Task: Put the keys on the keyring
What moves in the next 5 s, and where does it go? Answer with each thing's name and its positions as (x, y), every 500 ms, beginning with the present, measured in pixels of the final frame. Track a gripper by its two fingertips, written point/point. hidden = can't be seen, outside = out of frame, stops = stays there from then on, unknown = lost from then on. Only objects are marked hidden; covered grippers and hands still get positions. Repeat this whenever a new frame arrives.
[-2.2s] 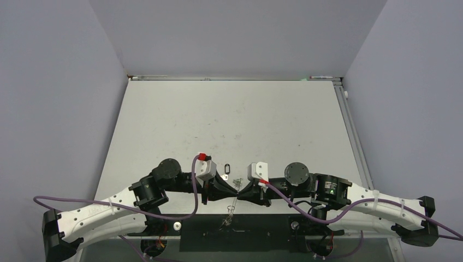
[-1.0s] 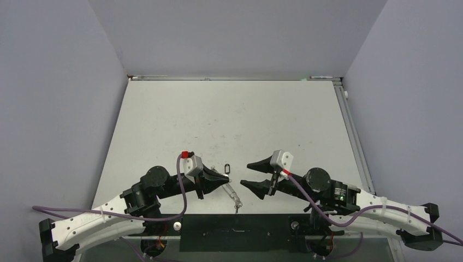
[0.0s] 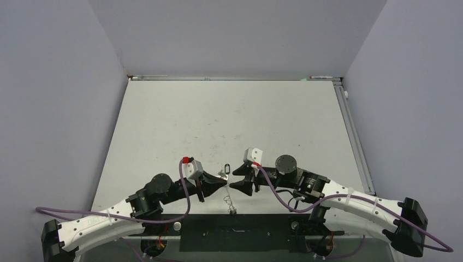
large metal keyring disc with attached keys: (228, 192) (227, 212) stops
robot's left gripper: (227, 182)/(227, 182) (223, 181)/(223, 181) (196, 162)/(213, 168) (187, 168)/(206, 171) (187, 165)/(205, 171) (183, 165)/(202, 172) stops
robot's right gripper: (229, 184)/(231, 174) (232, 185)/(235, 176) (222, 201)/(227, 194) (222, 195)/(229, 191) (218, 189)/(224, 187) (221, 191)/(226, 189) (220, 191)/(223, 190) (220, 191)/(222, 191) (217, 192)/(220, 191) stops

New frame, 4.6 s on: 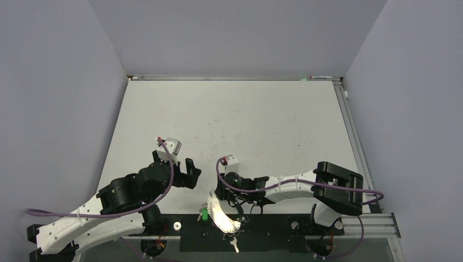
large metal keyring disc with attached keys: (225, 212) (225, 212) (225, 212) (224, 211) (224, 211) (224, 211) (222, 207) (217, 201) (217, 198) (224, 198) (226, 194)
robot's left gripper: (181, 165)/(200, 171) (181, 165)/(200, 171) (181, 165)/(200, 171) (181, 164)/(200, 171) (181, 164)/(200, 171) (181, 164)/(200, 170) (184, 165)/(201, 173) (198, 167)/(206, 180) (216, 172)/(219, 188) (224, 179)/(225, 188) (223, 185)/(223, 191)
robot's right gripper: (216, 192)/(219, 191) (216, 192)/(218, 192) (212, 192)/(216, 190) (211, 191)/(214, 190) (208, 190)/(208, 190) (214, 192)/(214, 192) (211, 192)/(211, 192) (212, 191)/(212, 191) (220, 186)/(220, 185) (224, 188)/(224, 187) (226, 187)/(226, 187)

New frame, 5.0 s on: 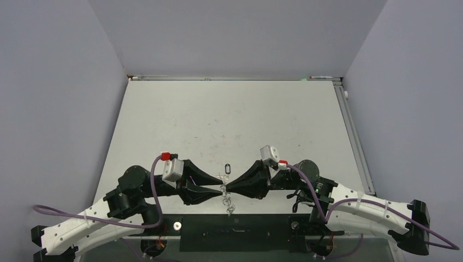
large metal keyring disc with attached keys: (226, 194) (227, 198) (222, 197) (216, 189) (209, 176) (205, 173) (207, 175) (210, 177) (211, 178) (215, 177) (217, 175)
robot's left gripper: (223, 185)/(223, 191) (226, 189)/(226, 189) (225, 186)/(225, 186) (218, 176)/(218, 176) (206, 161)/(206, 161) (206, 161)/(206, 161) (207, 167)/(207, 167) (208, 167)/(208, 167) (210, 167)/(210, 167) stops
robot's right gripper: (226, 187)/(226, 187) (227, 188)/(227, 188) (227, 184)/(227, 174) (225, 178)/(227, 170) (225, 174)/(231, 160) (218, 182)/(225, 166) (213, 176)/(223, 159) (209, 181)/(216, 162) (207, 174)/(216, 157) (207, 170)/(215, 156) (208, 167)/(210, 163)

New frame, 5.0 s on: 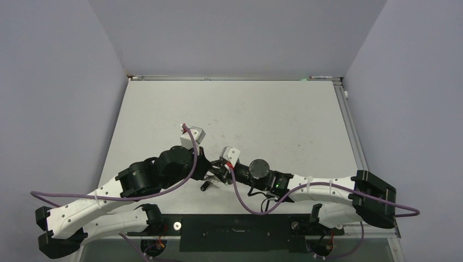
large metal keyring disc with attached keys: (217, 175) (217, 176) (219, 177) (222, 178) (226, 177) (227, 178) (228, 177) (229, 176) (229, 176) (228, 176) (224, 177)
robot's left gripper: (212, 165)/(212, 165) (213, 166)/(213, 166) (213, 166)/(213, 166) (206, 163)/(217, 168) (213, 165)/(217, 169) (219, 163)/(222, 166) (221, 162)/(222, 164) (223, 162)/(224, 163) (224, 160)/(226, 162) (227, 162)/(227, 162) (226, 166)/(226, 166)
robot's right gripper: (208, 167)/(210, 163) (209, 168)/(212, 163) (209, 169)/(211, 165) (212, 168)/(214, 165) (216, 167)/(218, 165) (217, 168)/(219, 165) (219, 167)/(220, 165) (219, 167)/(221, 164) (219, 167)/(221, 164) (219, 167)/(220, 164) (222, 173)/(229, 158)

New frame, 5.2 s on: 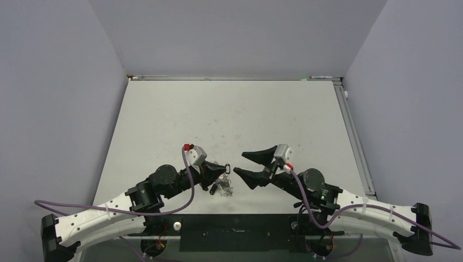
large metal keyring disc with attached keys: (221, 178) (223, 182) (224, 184) (227, 179) (231, 176) stops
robot's left gripper: (226, 168)/(226, 168) (227, 173)/(227, 173) (228, 174)/(228, 174) (230, 173)/(230, 173) (231, 168)/(231, 168) (235, 167)/(235, 167) (236, 168)/(239, 173) (230, 166)/(234, 173) (232, 170)/(235, 173) stops
robot's right gripper: (234, 167)/(241, 155) (235, 179)/(241, 165) (227, 184)/(234, 167) (223, 179)/(229, 168) (222, 177)/(232, 165) (228, 171)/(230, 168) (234, 173)/(234, 172) (235, 172)/(235, 171) (235, 171)/(235, 170) (234, 173)/(235, 172) (231, 176)/(232, 175)

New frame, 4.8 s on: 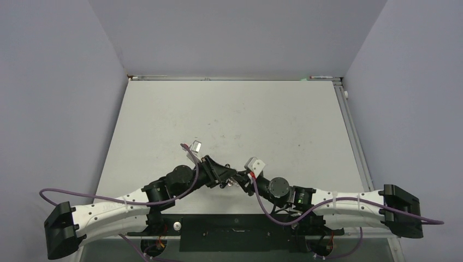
large metal keyring disc with attached keys: (233, 177) (232, 177) (232, 177) (233, 178) (232, 178) (229, 176) (226, 176) (225, 179) (230, 185) (235, 192) (238, 195)
robot's left gripper: (234, 172)/(236, 171) (232, 174)/(234, 173) (232, 174)/(233, 173) (232, 174)/(232, 174) (232, 173)/(232, 173) (228, 170)/(228, 170) (226, 166)/(226, 166) (226, 167)/(226, 167) (220, 170)/(226, 174) (218, 173)/(229, 178) (218, 172)/(228, 178)
robot's right gripper: (233, 175)/(233, 174) (231, 176)/(232, 175) (231, 176)/(231, 175) (231, 177)/(232, 176) (228, 178)/(232, 174) (228, 178)/(238, 167) (238, 173)/(247, 162) (234, 174)/(244, 160) (241, 170)/(256, 163) (253, 196)/(260, 195) (254, 206)/(261, 204)

